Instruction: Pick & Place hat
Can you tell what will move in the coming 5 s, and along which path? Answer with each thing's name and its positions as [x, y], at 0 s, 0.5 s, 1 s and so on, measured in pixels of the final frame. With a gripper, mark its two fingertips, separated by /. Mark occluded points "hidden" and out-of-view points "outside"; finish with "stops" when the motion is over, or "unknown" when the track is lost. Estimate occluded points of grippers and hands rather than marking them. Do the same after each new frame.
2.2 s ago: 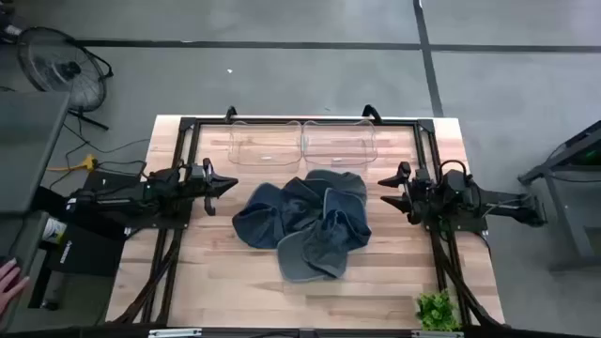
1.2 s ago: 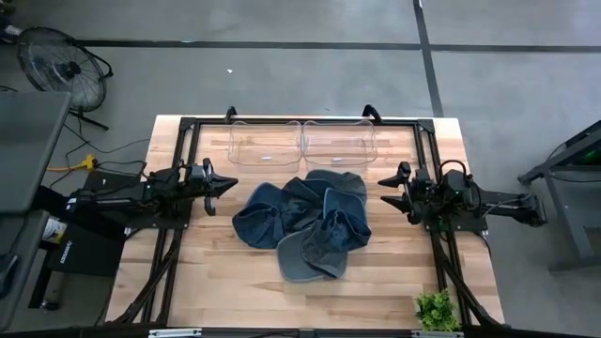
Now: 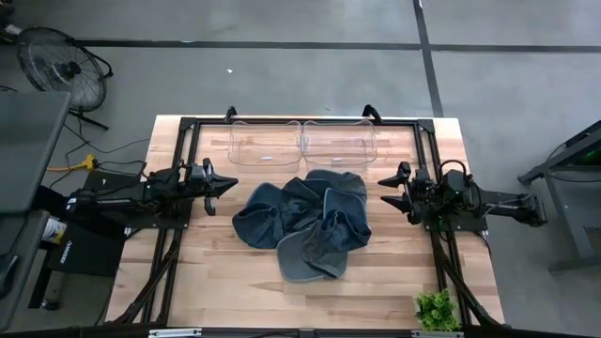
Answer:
robot's right gripper: [381, 197]/[378, 183] [381, 197]/[378, 183] [381, 197]/[378, 183] [381, 197]/[378, 183] [381, 197]/[378, 183] [381, 197]/[378, 183] [380, 199]/[377, 185] [375, 195]/[375, 182] [364, 212]/[359, 196] [350, 215]/[343, 198] [344, 213]/[337, 197]

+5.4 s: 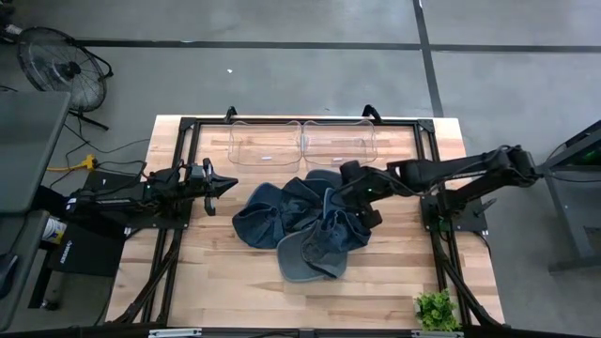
navy blue cap: [344, 221] [344, 221] [344, 221] [344, 221] [344, 221] [344, 221] [344, 221] [345, 220] [345, 218] [346, 213] [342, 199]
robot's right gripper: [341, 210]/[335, 195] [340, 211]/[333, 195] [342, 222]/[331, 209] [335, 229]/[322, 217] [333, 229]/[320, 219] [331, 225]/[318, 209] [333, 232]/[318, 217] [328, 221]/[320, 212] [329, 213]/[328, 212] [336, 202]/[336, 201] [343, 184]/[343, 183]

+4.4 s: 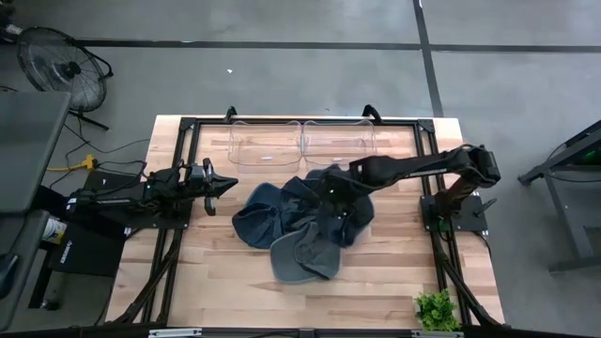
navy blue cap: [346, 217] [343, 201] [338, 180] [336, 150] [338, 129] [345, 122] [340, 129] [337, 135] stops
robot's right gripper: [335, 205]/[335, 204] [341, 187]/[341, 186] [346, 173]/[346, 172] [357, 140]/[358, 139] [359, 123]/[360, 123] [365, 116]/[365, 115] [358, 126]/[358, 126] [353, 130]/[354, 130] [352, 135]/[355, 133] [349, 136]/[359, 130] [352, 143]/[362, 134]

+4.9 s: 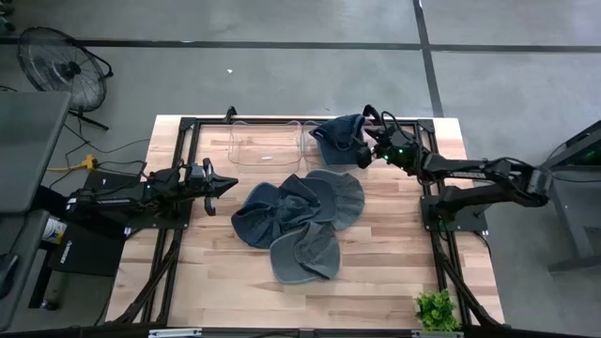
gray cap: [337, 197] [337, 197] [337, 197] [337, 197] [337, 197] [337, 197] [337, 197] [337, 197] [336, 199] [337, 203] [342, 211]
robot's right gripper: [352, 139]/[363, 131] [350, 173]/[354, 160] [359, 207]/[358, 193] [366, 204]/[370, 190] [355, 198]/[361, 186] [359, 195]/[367, 188] [359, 192]/[367, 188] [352, 193]/[360, 189] [350, 199]/[356, 195] [353, 206]/[353, 206] [357, 213]/[357, 213]

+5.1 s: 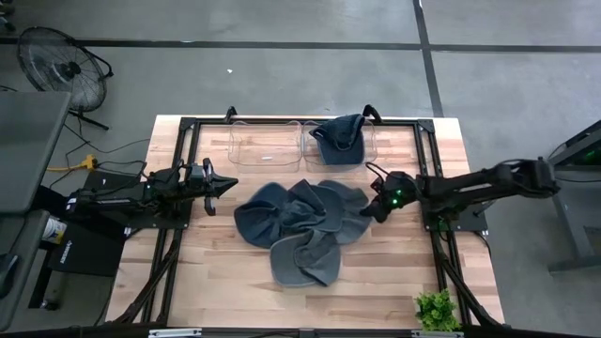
gray cap: [343, 212] [361, 206] [379, 200] [382, 197] [375, 206] [371, 208] [365, 207] [358, 205] [348, 199] [338, 194] [332, 191]
robot's left gripper: [238, 182]/[238, 182] [238, 182]/[238, 182] [238, 182]/[238, 182] [238, 182]/[238, 182] [238, 182]/[238, 182] [237, 180]/[237, 180] [237, 179]/[237, 180] [235, 166]/[236, 180] [262, 168]/[262, 186] [293, 167]/[290, 187] [308, 170]/[306, 190]
robot's right gripper: [359, 215]/[359, 215] [376, 203]/[376, 203] [386, 189]/[386, 189] [384, 186]/[384, 186] [374, 197]/[374, 197] [372, 197]/[372, 197] [371, 196]/[371, 196] [358, 196]/[358, 196] [339, 191]/[339, 191] [331, 179]/[331, 179] [330, 176]/[330, 176]

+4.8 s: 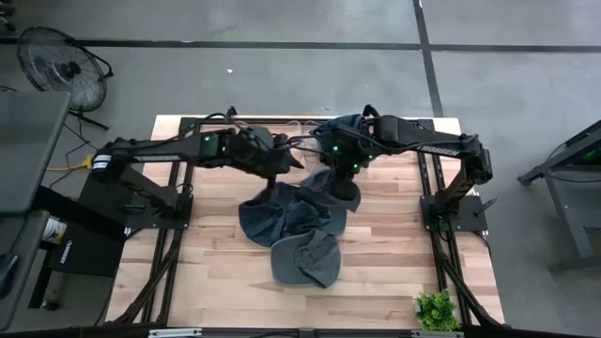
gray cap: [332, 191] [332, 191] [333, 194] [333, 197] [327, 182] [311, 150] [287, 128] [278, 122] [273, 125] [270, 131] [268, 135]
robot's left gripper: [303, 168]/[300, 188] [312, 172]/[311, 191] [310, 178]/[311, 188] [311, 183]/[311, 183] [306, 170]/[306, 171] [286, 141]/[287, 141] [262, 128]/[262, 128] [255, 123]/[256, 123] [250, 127]/[250, 127] [248, 134]/[248, 134] [249, 138]/[251, 138]
robot's right gripper: [331, 177]/[331, 176] [330, 178]/[330, 178] [334, 179]/[334, 179] [338, 183]/[337, 180] [357, 151]/[358, 137] [381, 127]/[387, 114] [374, 144]/[378, 132] [360, 138]/[365, 128] [355, 136]/[361, 126] stops

